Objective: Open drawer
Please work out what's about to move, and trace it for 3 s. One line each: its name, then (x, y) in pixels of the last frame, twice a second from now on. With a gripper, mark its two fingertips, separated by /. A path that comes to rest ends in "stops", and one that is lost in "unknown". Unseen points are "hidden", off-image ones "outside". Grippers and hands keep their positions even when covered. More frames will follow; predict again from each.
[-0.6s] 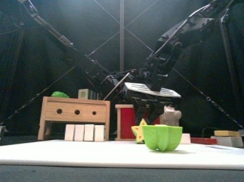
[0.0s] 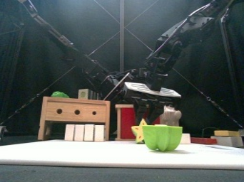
white rectangular block: (179, 138) (179, 138) (182, 138) (190, 139) (192, 139) stops
left gripper: (134, 107)/(136, 105) (134, 107)/(136, 105) (134, 107)/(136, 105) (134, 107)/(137, 105) (134, 107)/(137, 105) (134, 107)/(136, 105) (135, 103)/(138, 100)
right gripper: (138, 125)/(145, 125) (139, 125)/(146, 125) (141, 125)/(148, 125) (144, 124)/(152, 125) (146, 124)/(155, 125) (140, 122)/(156, 124) (143, 116)/(157, 117)

